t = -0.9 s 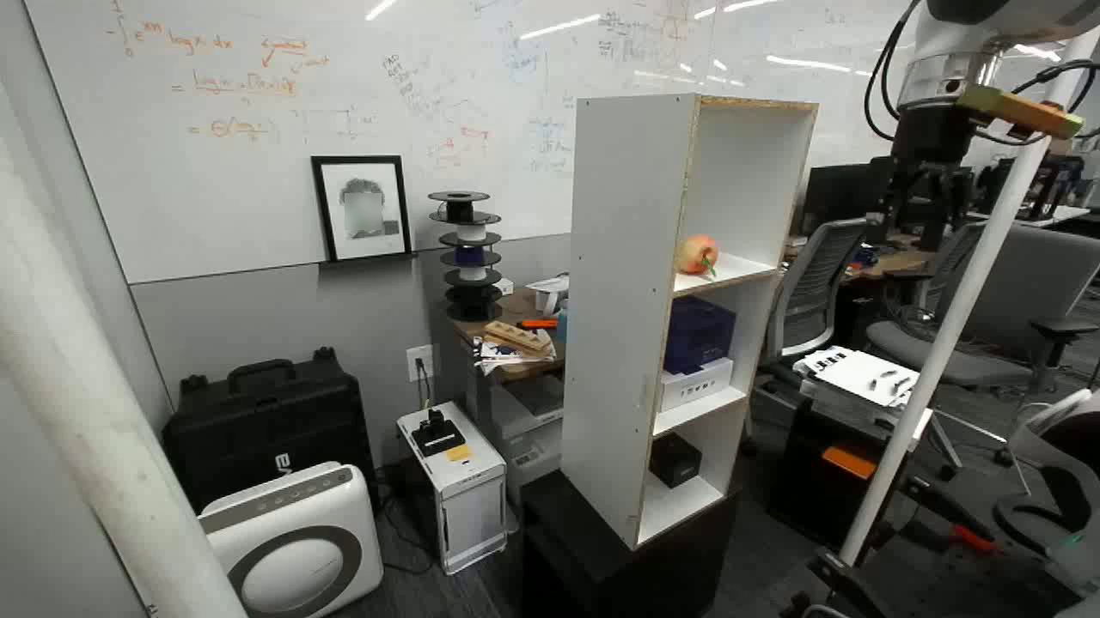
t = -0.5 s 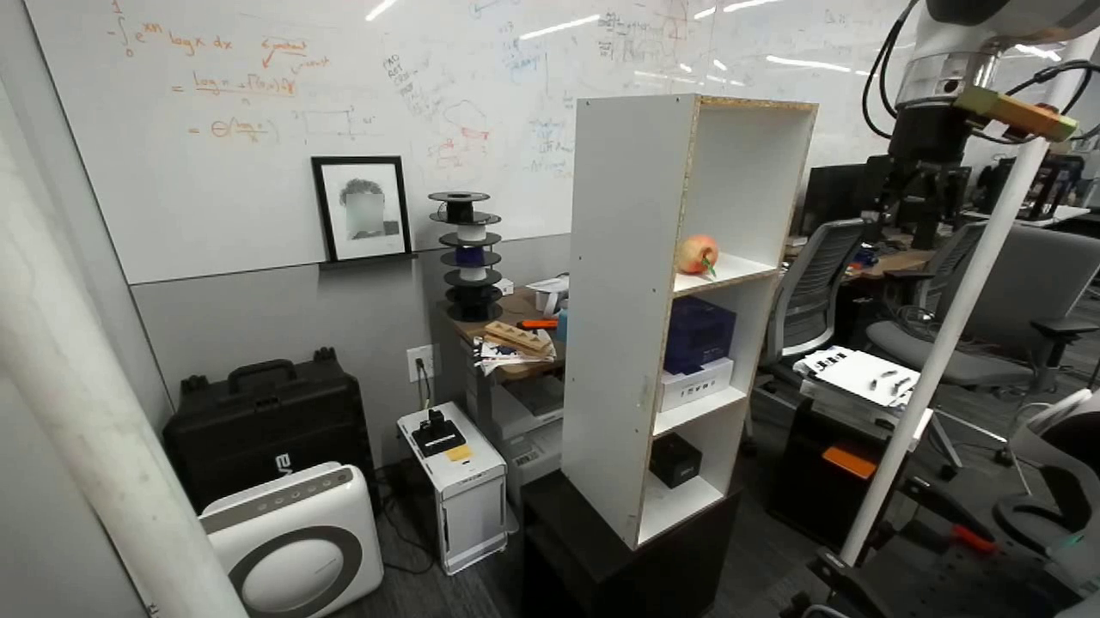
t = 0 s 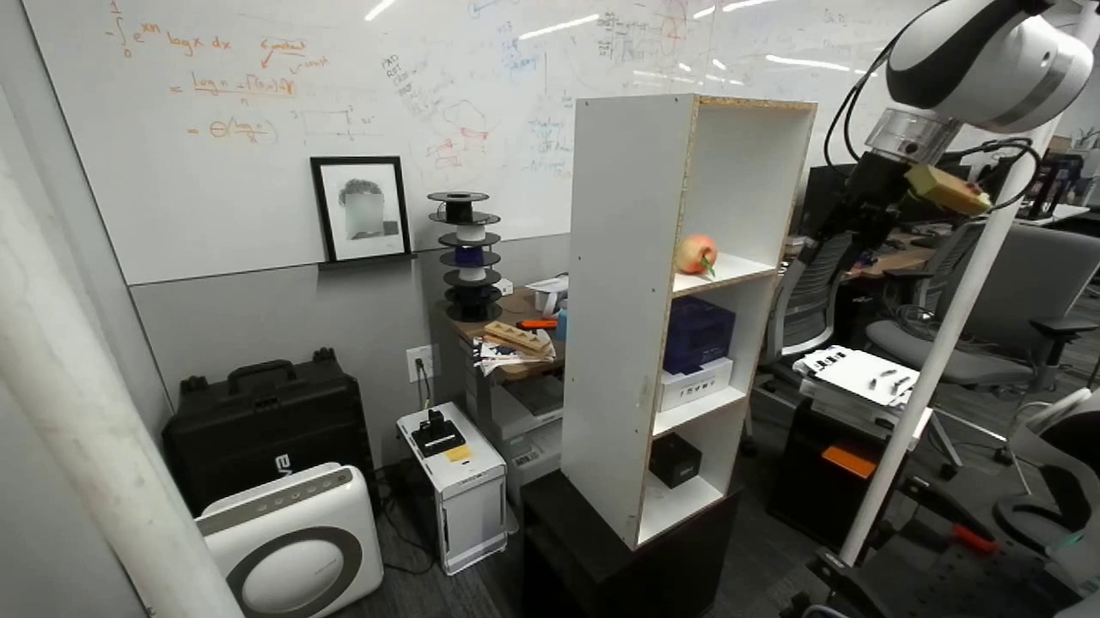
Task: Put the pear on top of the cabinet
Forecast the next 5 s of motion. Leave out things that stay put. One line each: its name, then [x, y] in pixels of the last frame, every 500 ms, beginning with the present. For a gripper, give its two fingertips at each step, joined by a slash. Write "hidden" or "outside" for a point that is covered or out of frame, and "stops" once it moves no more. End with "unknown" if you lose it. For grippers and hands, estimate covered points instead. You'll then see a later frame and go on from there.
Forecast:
orange-red toy pear: [696, 254] [696, 254] [696, 254] [696, 254] [709, 255] [776, 243] [837, 198] [838, 82] [763, 38] [724, 51] [721, 62]
gripper: [841, 270]/[805, 266] [756, 279]/[724, 273] [727, 266]/[695, 264] [708, 258]/[678, 254] [719, 257]/[694, 257] [802, 273]/[782, 277] [873, 244]/[852, 237] [861, 94]/[836, 63] [769, 21]/outside [732, 90]/[695, 73] [750, 99]/[703, 82]

